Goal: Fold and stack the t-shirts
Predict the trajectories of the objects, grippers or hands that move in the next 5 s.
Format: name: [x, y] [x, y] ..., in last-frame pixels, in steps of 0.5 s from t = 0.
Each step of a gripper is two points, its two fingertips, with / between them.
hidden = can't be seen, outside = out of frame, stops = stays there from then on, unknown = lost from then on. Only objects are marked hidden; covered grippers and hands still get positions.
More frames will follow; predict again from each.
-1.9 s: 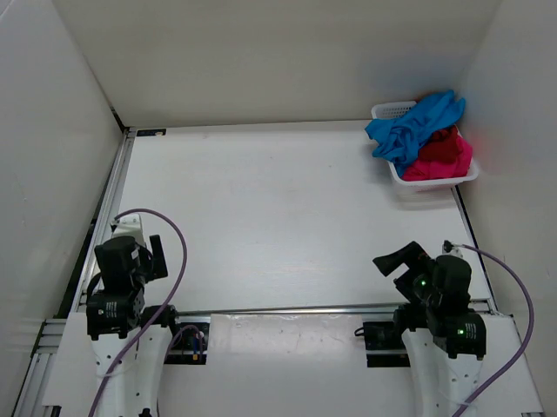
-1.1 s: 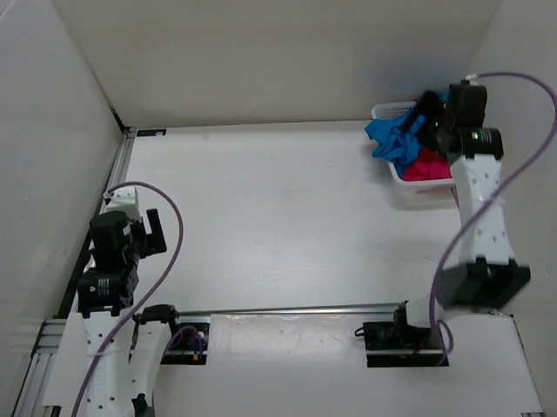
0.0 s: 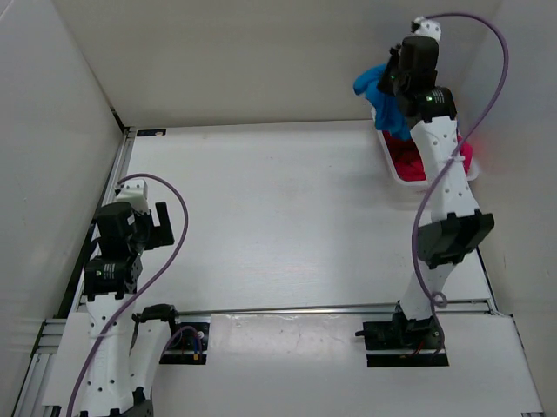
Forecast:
blue t-shirt: [397, 101] [255, 191] [277, 247] [278, 249] [278, 249] [280, 243] [286, 243] [288, 244] [282, 205] [267, 177] [280, 206]
robot's left gripper: [133, 229]/[168, 225] [131, 224]/[167, 220] [156, 250]/[188, 249] [202, 267]/[227, 278] [209, 285]/[222, 294] [218, 272]/[220, 273] [200, 256]/[213, 260] [207, 260]/[229, 276] [193, 252]/[218, 264] [175, 240]/[204, 247] [177, 225]/[207, 232]
robot's right gripper: [382, 74]/[385, 75] [294, 145]/[297, 144] [323, 215]/[347, 216] [324, 220]/[346, 227] [296, 227]/[318, 236] [315, 226]/[322, 229] [343, 263]/[343, 263] [337, 266]/[355, 275] [339, 241]/[339, 241] [297, 89]/[297, 89] [258, 101]/[258, 101]

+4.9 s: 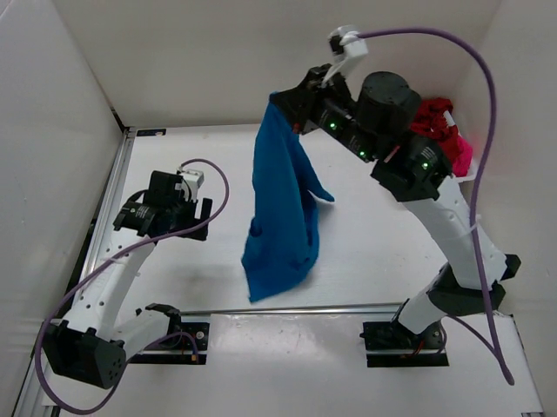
blue t-shirt: [282, 206] [265, 209] [272, 205] [295, 199] [286, 200] [254, 202] [236, 206] [249, 217] [258, 222] stops
robot's left gripper: [177, 226]/[207, 232] [169, 222]/[200, 226] [166, 211]/[198, 213] [222, 234]/[246, 249] [249, 216]/[264, 224] [217, 193]/[218, 194] [187, 110]/[192, 111] [207, 175]/[234, 181] [192, 233]/[218, 238] [196, 237]/[217, 241] [190, 245]/[215, 250]
robot's right gripper: [273, 94]/[273, 94] [259, 64]/[259, 64] [335, 108]/[335, 108] [312, 161]/[312, 161] [349, 158]/[349, 158] [324, 173]/[324, 173] [305, 183]/[305, 183] [328, 185]/[328, 185] [330, 202]/[330, 202] [335, 206]/[335, 206] [336, 206]/[336, 206]

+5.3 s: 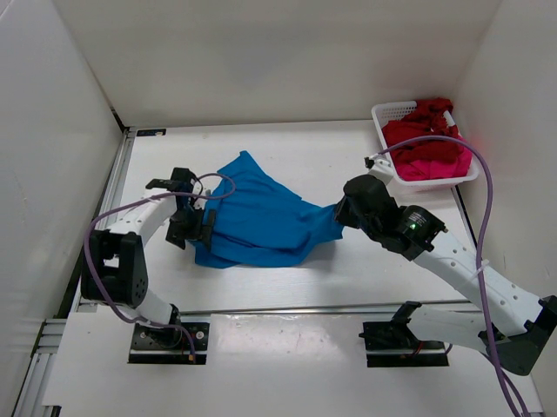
blue t-shirt: [259, 222] [259, 222] [259, 217] [261, 221] [264, 224] [264, 223] [260, 213] stops
robot's left gripper: [185, 248]/[210, 249] [200, 254]/[210, 254] [193, 228]/[194, 228] [148, 97]/[150, 97] [179, 231]/[181, 231] [165, 269]/[166, 269] [158, 245]/[159, 245] [161, 240]/[162, 241] [143, 221]/[166, 220] [144, 261]/[171, 255] [161, 252]/[167, 251]
robot's right gripper: [336, 206]/[336, 206] [339, 206]/[339, 206] [354, 204]/[354, 204] [397, 82]/[397, 82] [355, 249]/[355, 249] [348, 269]/[348, 269] [333, 209]/[333, 209] [332, 197]/[332, 197] [325, 182]/[341, 185] [340, 228]/[362, 233] [348, 239]/[353, 241]

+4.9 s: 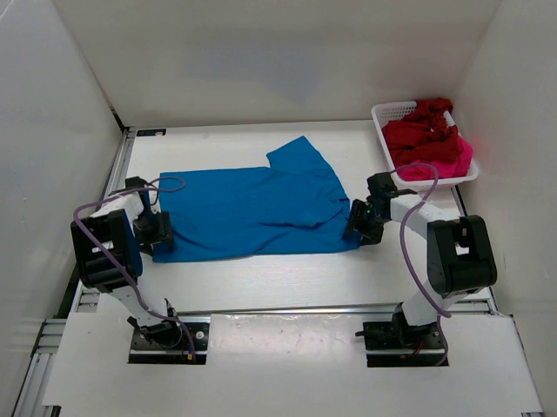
blue t-shirt: [259, 208] [260, 220] [269, 246] stops
robot's left gripper: [154, 255]/[171, 250] [152, 255]/[154, 255] [127, 287]/[157, 282] [230, 205]/[255, 223] [325, 255]/[338, 281] [323, 262]/[330, 274] [316, 250]/[322, 259] [287, 219]/[303, 236] [261, 202]/[281, 219] [145, 188]/[173, 184] [150, 201]/[175, 194]
robot's right gripper: [344, 237]/[360, 243] [360, 257]/[360, 257] [363, 283]/[373, 293] [366, 255]/[380, 264] [372, 280]/[385, 293] [371, 281]/[382, 295] [371, 288]/[371, 289] [371, 289]/[371, 289] [369, 271]/[382, 283] [317, 146]/[339, 152] [308, 166]/[328, 173]

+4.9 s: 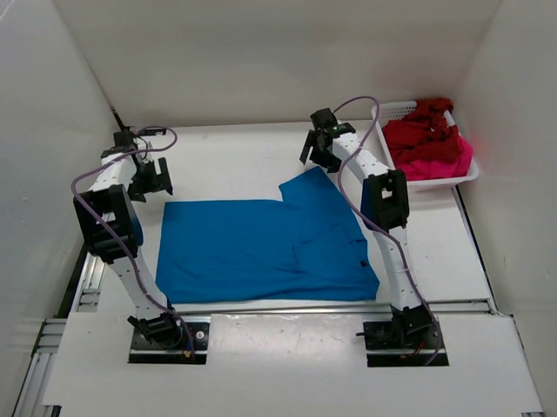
blue t-shirt: [270, 247] [270, 247] [270, 248] [266, 252] [267, 260] [267, 264] [268, 265] [268, 265] [268, 265] [268, 263] [245, 237]
robot's left gripper: [146, 200]/[172, 193] [158, 208]/[180, 201] [171, 203]/[172, 203] [169, 212]/[170, 211] [163, 238]/[165, 238] [159, 244]/[161, 244] [153, 249]/[171, 248] [137, 231]/[161, 228] [148, 241]/[171, 240] [147, 244]/[171, 242] [132, 249]/[160, 243]
robot's right gripper: [306, 163]/[328, 170] [318, 171]/[320, 172] [320, 178]/[320, 178] [330, 195]/[330, 195] [348, 252]/[348, 252] [353, 255]/[353, 255] [353, 265]/[360, 267] [348, 259]/[366, 264] [361, 288]/[385, 304] [366, 282]/[367, 283] [331, 189]/[332, 189]

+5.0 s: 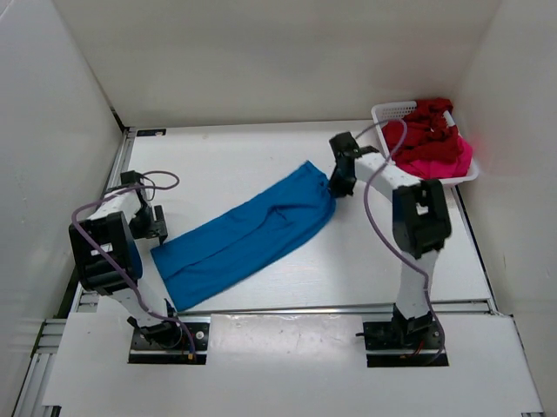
blue t-shirt: [245, 237] [245, 215] [245, 215] [245, 215] [245, 215] [252, 216] [265, 223] [272, 227] [272, 227] [272, 224] [273, 210]
robot's left gripper: [133, 249]/[161, 244] [156, 243]/[184, 239] [139, 246]/[167, 238] [139, 260]/[169, 251] [139, 259]/[169, 250] [143, 259]/[172, 249] [171, 258]/[200, 259] [205, 285]/[227, 302] [215, 284]/[231, 297] [233, 292]/[234, 293] [238, 239]/[239, 239]
robot's right gripper: [334, 195]/[335, 196] [309, 135]/[327, 145] [279, 211]/[302, 216] [229, 280]/[245, 284] [221, 285]/[233, 292] [239, 287]/[239, 287] [293, 299]/[293, 299] [298, 300]/[307, 302] [293, 301]/[305, 303] [298, 305]/[298, 305] [296, 241]/[296, 241]

